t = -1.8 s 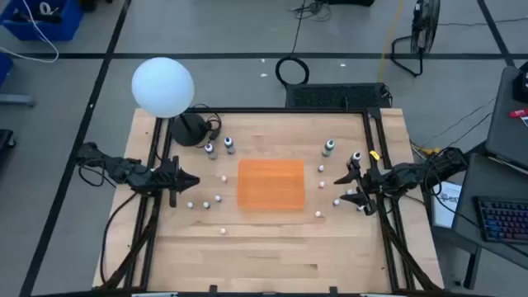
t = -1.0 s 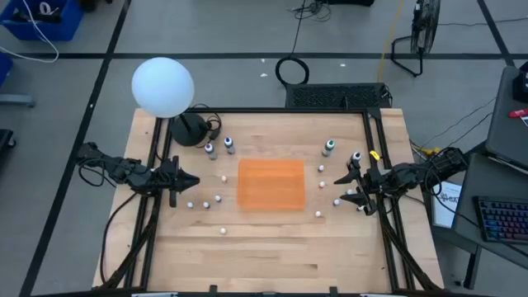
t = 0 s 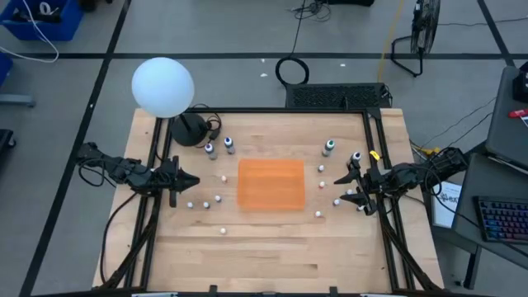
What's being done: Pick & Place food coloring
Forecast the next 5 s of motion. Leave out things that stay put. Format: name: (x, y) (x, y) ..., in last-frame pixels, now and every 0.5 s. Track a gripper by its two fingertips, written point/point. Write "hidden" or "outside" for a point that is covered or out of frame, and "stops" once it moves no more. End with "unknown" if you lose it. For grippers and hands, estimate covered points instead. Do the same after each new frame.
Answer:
robot's right gripper: (336, 198)/(332, 185) (336, 198)/(332, 185) (336, 198)/(332, 185) (336, 198)/(332, 185) (336, 198)/(332, 185) (342, 191)/(336, 179) (334, 184)/(333, 176) (348, 209)/(357, 201) (358, 209)/(367, 201) (355, 211)/(364, 204) (354, 210)/(363, 204)

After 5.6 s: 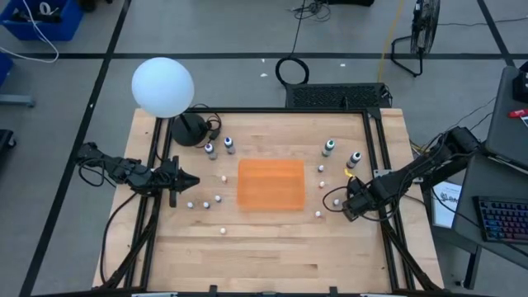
robot's right gripper: (356, 207)/(359, 205) (321, 203)/(323, 201) (285, 173)/(286, 170) (287, 170)/(287, 167) (288, 180)/(289, 177) (287, 182)/(289, 175) (299, 182)/(304, 174) (344, 196)/(351, 190) stops

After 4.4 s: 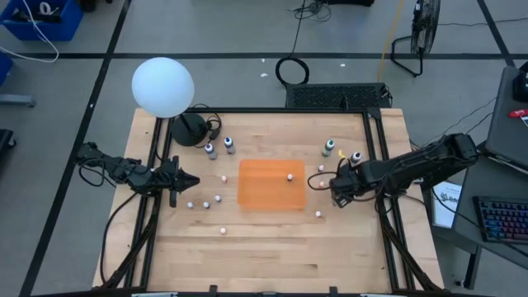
robot's right gripper: (347, 193)/(354, 187) (346, 195)/(353, 190) (343, 195)/(350, 190) (345, 194)/(347, 192) (332, 183)/(334, 181) (293, 178)/(294, 175) (286, 197)/(286, 194) (285, 199)/(286, 196) (284, 200)/(285, 194) (281, 200)/(283, 193) (281, 196)/(283, 190)

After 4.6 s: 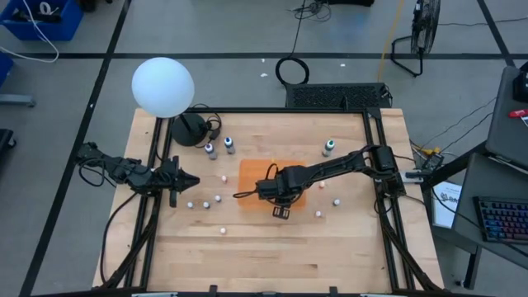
robot's right gripper: (281, 200)/(283, 193) (283, 194)/(285, 188) (318, 189)/(322, 181) (322, 189)/(328, 180) (317, 187)/(323, 179) (316, 187)/(322, 180) (317, 189)/(323, 181) (317, 188)/(322, 182) (312, 186)/(313, 184) (289, 166)/(290, 163) (277, 180)/(277, 177)

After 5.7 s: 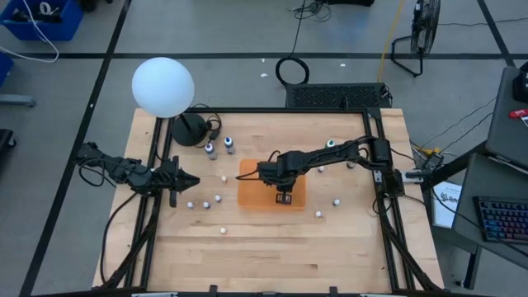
robot's right gripper: (282, 187)/(283, 184) (280, 191)/(281, 183) (281, 187)/(284, 177) (310, 165)/(315, 157) (319, 171)/(325, 163) (318, 171)/(324, 164) (315, 173)/(321, 166) stops

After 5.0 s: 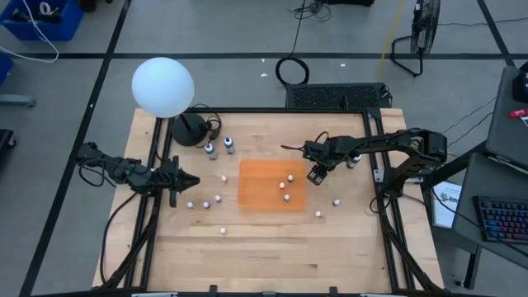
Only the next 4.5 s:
robot's right gripper: (316, 173)/(320, 168) (316, 174)/(317, 172) (297, 175)/(298, 172) (294, 179)/(295, 176) (285, 190)/(286, 187) (286, 193)/(287, 190) (287, 197)/(289, 191) (291, 196)/(294, 187) (324, 205)/(329, 197) (331, 208)/(337, 202)

